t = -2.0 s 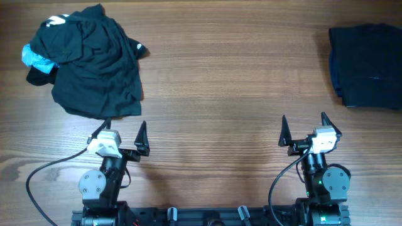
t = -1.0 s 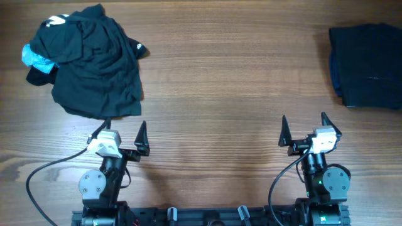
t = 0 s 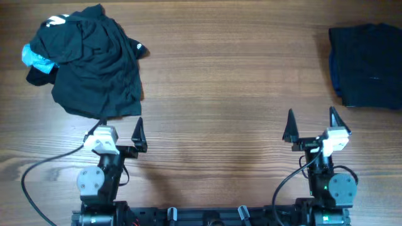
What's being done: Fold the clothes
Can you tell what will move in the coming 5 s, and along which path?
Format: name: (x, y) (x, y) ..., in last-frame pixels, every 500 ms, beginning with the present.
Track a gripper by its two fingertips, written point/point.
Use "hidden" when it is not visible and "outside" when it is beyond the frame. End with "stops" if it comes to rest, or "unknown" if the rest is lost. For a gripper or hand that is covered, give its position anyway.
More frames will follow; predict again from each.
dark green t-shirt: (94, 65) (94, 65) (94, 65) (94, 65) (94, 65) (94, 65) (95, 65) (103, 58) (148, 55) (227, 48) (176, 77)
robot's left gripper: (106, 116)/(138, 117) (109, 63)/(140, 61) (136, 88)/(159, 79) (85, 56)/(108, 35) (47, 45)/(71, 25) (61, 50)/(81, 36) (70, 41)/(71, 41) outside outside outside outside
robot's right gripper: (293, 109)/(331, 107) (278, 58)/(310, 57) (258, 58)/(283, 59) (278, 65)/(310, 70) (272, 45)/(302, 52) (273, 46)/(303, 52) (273, 42)/(303, 48) (272, 41)/(302, 47) (260, 44)/(286, 46) (269, 28)/(294, 21) (261, 38)/(272, 23)

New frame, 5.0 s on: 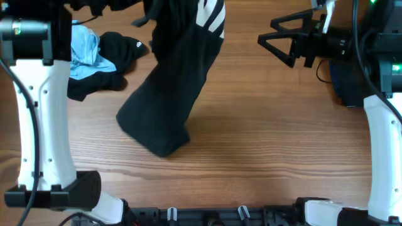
dark green t-shirt: (176, 77) (206, 72) (214, 87) (214, 87) (214, 87) (215, 88) (218, 88) (229, 80) (239, 74) (238, 74) (241, 72)
robot's left gripper: outside outside (131, 0)/outside (75, 22)/(103, 4) (75, 26)/(103, 8) (74, 29)/(102, 11) (75, 29)/(102, 12) (180, 38)/(206, 42) (199, 27)/(222, 34) (212, 33)/(231, 40) (216, 26)/(216, 26)
robot's right gripper: (261, 38)/(272, 23) (278, 24)/(301, 22) (251, 54)/(279, 51) (198, 54)/(217, 53) (188, 66)/(204, 65) (196, 66)/(201, 66) (240, 24)/(241, 24) (254, 26)/(254, 26) (249, 31)/(249, 31) (245, 32)/(246, 32) (247, 29)/(247, 29)

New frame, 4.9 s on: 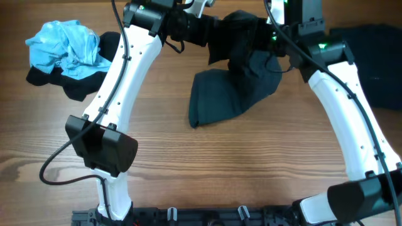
dark green t-shirt: (238, 72) (252, 72) (260, 67) (259, 69) (256, 65) (251, 58) (241, 43) (225, 54) (217, 77) (222, 76) (216, 74)
robot's left gripper: (215, 32)/(215, 32) outside (191, 4)/(215, 8) (226, 27)/(249, 39) (250, 31)/(250, 31) outside outside outside (79, 5)/(79, 5) outside outside
robot's right gripper: (246, 30)/(246, 30) (287, 26)/(288, 26) (289, 20)/(289, 20) (283, 25)/(283, 25) (280, 26)/(280, 26) (288, 25)/(288, 25) outside outside (396, 39)/(396, 39) outside outside

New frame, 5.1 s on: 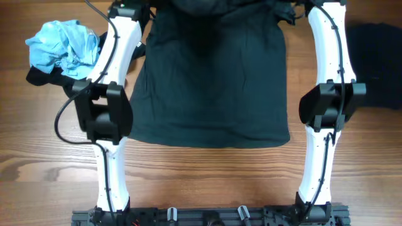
dark green t-shirt: (215, 74) (214, 74) (212, 74) (212, 74) (212, 74) (213, 75) (215, 78) (217, 88) (218, 97) stops
robot's left gripper: outside (126, 3)/(155, 0) (122, 68)/(151, 61) (129, 97)/(158, 88) (135, 116)/(162, 107) (144, 122)/(161, 117) (164, 124)/(164, 124) (168, 151)/(168, 151) (157, 150)/(175, 147) (150, 66)/(171, 58) (154, 30)/(178, 26)
robot's right gripper: outside outside (275, 44)/(301, 57) (264, 91)/(294, 98) (261, 116)/(285, 124) (262, 133)/(281, 139) (273, 146)/(273, 147) (281, 153)/(281, 153) (276, 146)/(289, 153) (282, 63)/(304, 68) (273, 37)/(293, 40)

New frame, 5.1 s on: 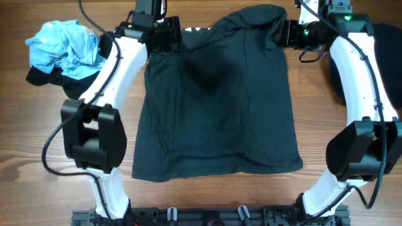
dark green t-shirt: (219, 99) (219, 99) (218, 98) (214, 96) (214, 94) (214, 94) (215, 91) stops
robot's left gripper: (154, 30)/(177, 28) (157, 30)/(164, 33) (147, 12)/(147, 12) (125, 3)/(156, 2) (172, 41)/(201, 45) (163, 38)/(192, 42) (161, 39)/(191, 43) (151, 43)/(181, 44) (109, 48)/(140, 35) (87, 58)/(119, 42) (82, 54)/(114, 39)
robot's right gripper: (273, 38)/(293, 40) (273, 40)/(292, 42) (274, 41)/(291, 43) (273, 37)/(294, 39) (254, 35)/(270, 34) (259, 24)/(262, 24) outside (288, 17)/(315, 25) (269, 61)/(286, 67) (238, 100)/(239, 100) (237, 127)/(237, 127)

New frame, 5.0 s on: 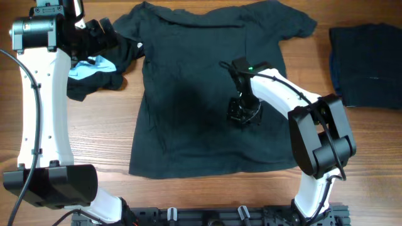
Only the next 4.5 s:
dark green t-shirt: (215, 90) (220, 89) (252, 88) (258, 87) stops
light blue garment: (67, 50) (67, 50) (67, 50) (67, 50) (66, 49) (63, 49) (53, 49) stops
black garment with small white logo: (93, 67) (93, 67) (93, 67) (93, 67) (92, 67) (90, 67) (78, 70) stops
robot's left gripper: (82, 54)/(114, 39) (81, 53)/(114, 39) (82, 50)/(115, 36) (109, 54)/(131, 50) (132, 55)/(153, 54) (103, 65)/(123, 59) (77, 73)/(96, 64) (116, 28)/(138, 18) (135, 46)/(147, 35) (139, 55)/(151, 45)
robot's right gripper: (237, 127)/(237, 127) (258, 123)/(258, 123) (309, 104)/(310, 105) (274, 51)/(295, 60) (271, 55)/(292, 64) (271, 58)/(292, 66) (271, 57)/(292, 66) (270, 55)/(292, 64) stops

